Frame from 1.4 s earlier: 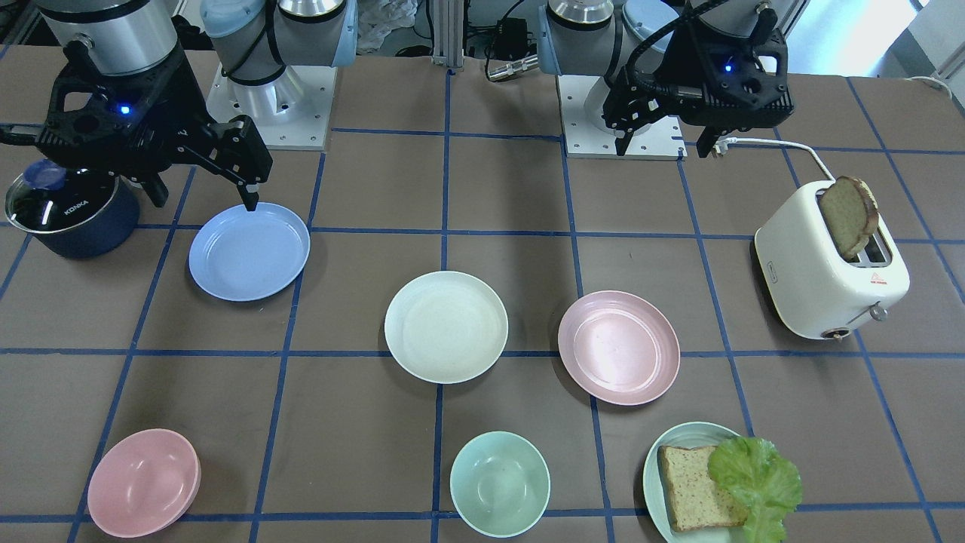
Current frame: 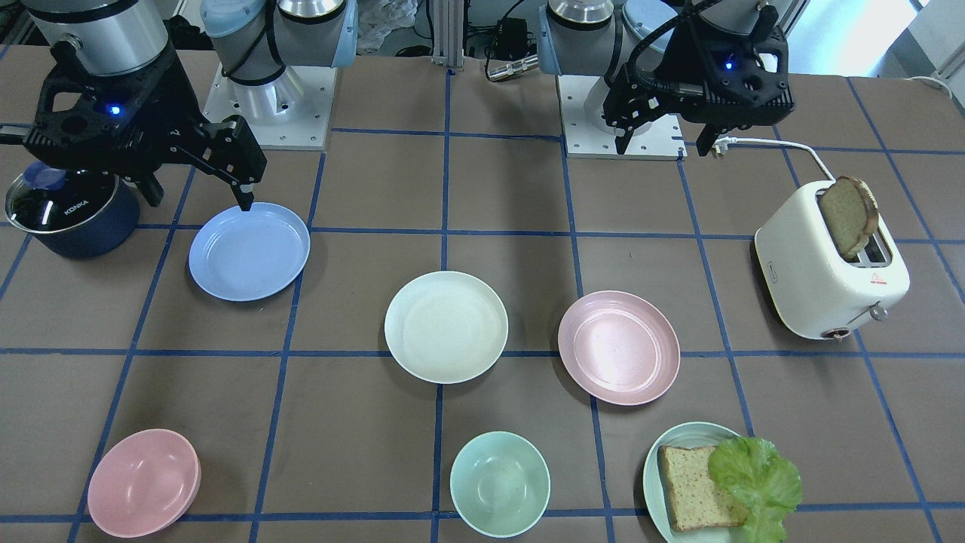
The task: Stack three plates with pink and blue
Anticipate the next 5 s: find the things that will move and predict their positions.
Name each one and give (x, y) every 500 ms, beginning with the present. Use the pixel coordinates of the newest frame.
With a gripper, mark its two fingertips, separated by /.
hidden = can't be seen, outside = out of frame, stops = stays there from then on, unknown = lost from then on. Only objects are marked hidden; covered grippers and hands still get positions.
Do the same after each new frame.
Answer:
pink plate: (618, 347) (618, 347) (618, 347) (618, 347) (618, 347) (618, 349) (618, 353) (617, 357) (578, 340) (537, 328) (494, 326)
blue plate: (249, 250) (249, 250) (249, 250) (249, 250) (249, 250) (249, 250) (249, 250) (249, 250) (249, 250) (243, 254) (225, 265)
robot's left gripper: (695, 152)/(621, 150) (691, 154)/(618, 153) (690, 161)/(617, 159) (658, 248)/(594, 248) (624, 310)/(569, 311) (599, 336)/(549, 338) (572, 349)/(537, 349) (560, 354)/(557, 354) (542, 343)/(539, 343) (454, 315)/(451, 315) (392, 311)/(390, 311)
robot's right gripper: (249, 206)/(166, 202) (246, 202)/(162, 198) (247, 202)/(163, 198) (240, 210)/(157, 207) (216, 262)/(149, 256) (212, 268)/(157, 263) (218, 260)/(167, 256) (211, 254)/(165, 254) (216, 252)/(181, 253) (205, 255)/(199, 255) (188, 262)/(185, 262)

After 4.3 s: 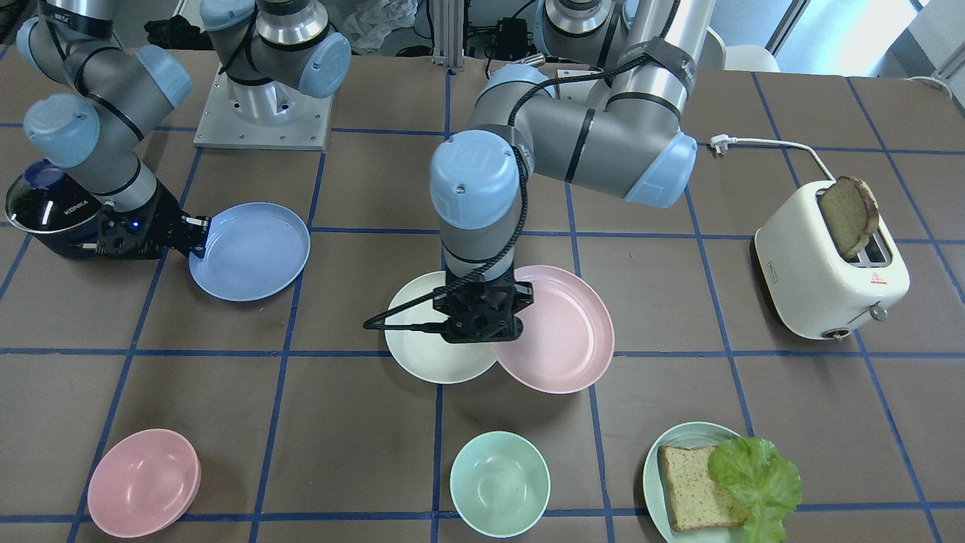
pink plate: (552, 329) (509, 327) (467, 325) (445, 324) (445, 324) (445, 324) (445, 324) (445, 324) (445, 324) hidden hidden
blue plate: (249, 250) (231, 261) (214, 272) (233, 285) (291, 300) (349, 315) (386, 320) (413, 321) (436, 321) stops
robot's left gripper: (488, 325)/(485, 325) (407, 306)/(405, 307) (385, 315)/(381, 315) (408, 318)/(371, 324) (476, 314)/(414, 327) (566, 267)/(496, 273) (620, 190)/(545, 188) (669, 187)/(595, 188) (683, 185)/(609, 187) stops
robot's right gripper: (210, 254)/(191, 254) (198, 259)/(195, 259) (163, 266)/(160, 267) (140, 278)/(138, 278) (196, 291)/(193, 291) (292, 297)/(289, 296) (352, 298)/(349, 297) (376, 295)/(374, 295) (384, 294)/(380, 293) (388, 301)/(370, 297) (323, 321)/(280, 316)

